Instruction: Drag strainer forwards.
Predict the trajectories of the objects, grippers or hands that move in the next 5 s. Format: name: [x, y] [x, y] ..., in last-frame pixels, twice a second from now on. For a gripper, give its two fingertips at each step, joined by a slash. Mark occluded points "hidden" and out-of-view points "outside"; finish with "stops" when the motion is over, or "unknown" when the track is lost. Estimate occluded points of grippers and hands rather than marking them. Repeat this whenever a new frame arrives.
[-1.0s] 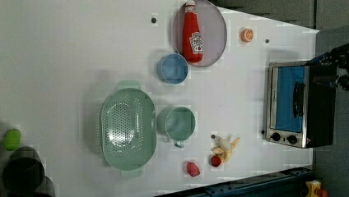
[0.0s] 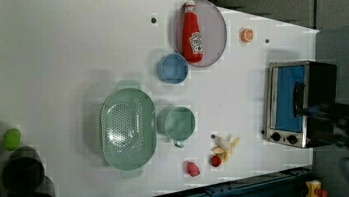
green oval strainer: [129, 129] [129, 129] [129, 129] [129, 129] [129, 129] [129, 127] [128, 112] [130, 99] [131, 81] [130, 64] [131, 54]
black robot gripper: [299, 111]/[313, 135] [203, 121]/[226, 141] [159, 118]/[180, 141] [143, 107]/[158, 131] [129, 105]/[139, 130] [121, 95]/[129, 121] [126, 81]/[133, 108] [121, 67]/[128, 95] [118, 47]/[123, 77] [120, 30]/[122, 60] [122, 13]/[124, 45]

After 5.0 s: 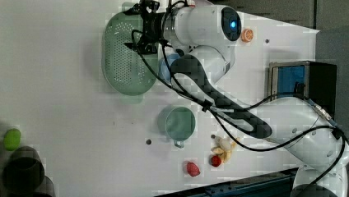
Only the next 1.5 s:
black robot gripper: [123, 12]/[124, 44] [183, 16]/[189, 49] [243, 21]/[254, 54] [287, 24]/[300, 58]

